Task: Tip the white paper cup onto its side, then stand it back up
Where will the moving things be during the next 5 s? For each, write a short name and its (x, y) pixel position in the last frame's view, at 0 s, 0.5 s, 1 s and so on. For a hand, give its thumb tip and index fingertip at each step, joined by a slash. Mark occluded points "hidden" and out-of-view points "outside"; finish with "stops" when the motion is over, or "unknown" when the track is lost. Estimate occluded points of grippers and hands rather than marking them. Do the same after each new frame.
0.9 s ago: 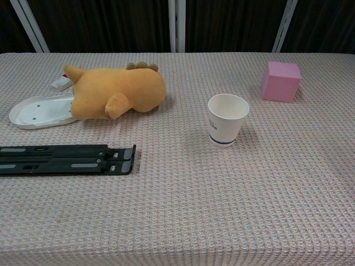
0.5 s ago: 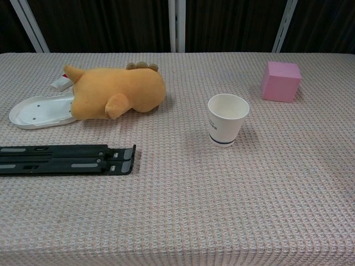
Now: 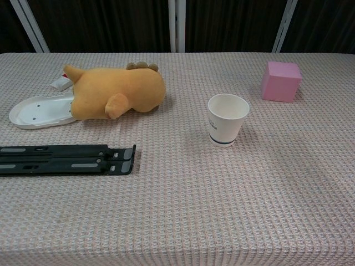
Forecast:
white paper cup: (227, 119) (227, 119) (227, 119) (231, 117) (245, 106) (272, 120) (277, 123) (277, 122) (277, 122) (269, 117) (250, 107)
robot hand with orange fingertips: outside (279, 124)/(221, 65) (252, 132)/(196, 82) (243, 131)/(189, 82) (253, 119)/(231, 58) (283, 131)/(265, 72) (291, 133)/(254, 74) (268, 141)/(223, 85) (265, 144)/(221, 91) (255, 134)/(217, 76) (242, 105)/(232, 47)

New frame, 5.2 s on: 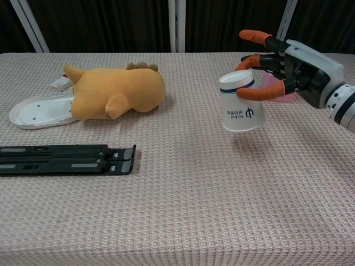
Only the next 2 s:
white paper cup: (241, 102) (251, 125) (265, 137) (274, 146) (274, 146)
robot hand with orange fingertips: (237, 93)/(240, 34) (248, 117)/(242, 59) (267, 134)/(257, 70) (313, 128)/(301, 59) (354, 103)/(346, 34)

